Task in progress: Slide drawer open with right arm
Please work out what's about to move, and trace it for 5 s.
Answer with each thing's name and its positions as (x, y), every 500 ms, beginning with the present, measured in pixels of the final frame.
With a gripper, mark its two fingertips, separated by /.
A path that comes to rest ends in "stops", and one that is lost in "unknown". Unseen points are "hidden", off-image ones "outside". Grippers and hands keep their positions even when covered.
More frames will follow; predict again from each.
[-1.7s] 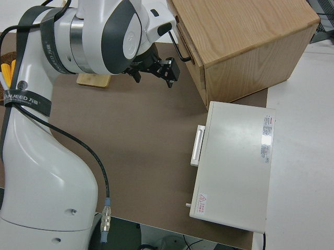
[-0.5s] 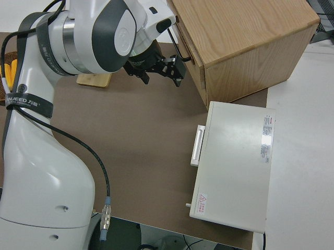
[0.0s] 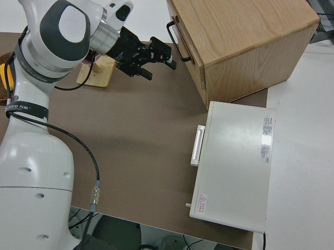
wooden drawer with black handle: (222, 31) (222, 31) (222, 31) (222, 31) (222, 31) (222, 32) (220, 32) (214, 34) (197, 41) (183, 46) (171, 51)
small green carton: hidden hidden hidden hidden hidden hidden hidden hidden (196, 52) (182, 57) (170, 61)
black robot gripper: (174, 68)/(151, 79) (173, 55)/(157, 69) (172, 42)/(163, 60) (171, 29)/(169, 51) (172, 25)/(174, 47) (174, 27)/(176, 44) (175, 32)/(177, 41) (170, 37)/(172, 42) (153, 44)/(154, 48) (139, 49)/(140, 54) (126, 55)/(127, 59)

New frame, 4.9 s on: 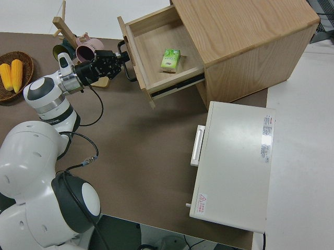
wooden drawer with black handle: (172, 51) (164, 53) (156, 56) (151, 58) stops
small green carton: (171, 60) (163, 63) (155, 66) (150, 68) stops
black robot gripper: (127, 54)/(128, 58) (119, 57)/(121, 61) (112, 60)/(113, 64) (105, 61)/(107, 67) (100, 58)/(105, 68) (94, 55)/(102, 70) (89, 58)/(95, 73) (85, 64)/(83, 77) (87, 68)/(78, 78) (93, 71)/(76, 76) (116, 75)/(93, 74)

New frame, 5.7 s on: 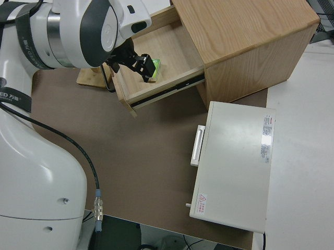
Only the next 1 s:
black robot gripper: (146, 81)/(116, 72) (155, 84)/(125, 77) (164, 86)/(134, 83)

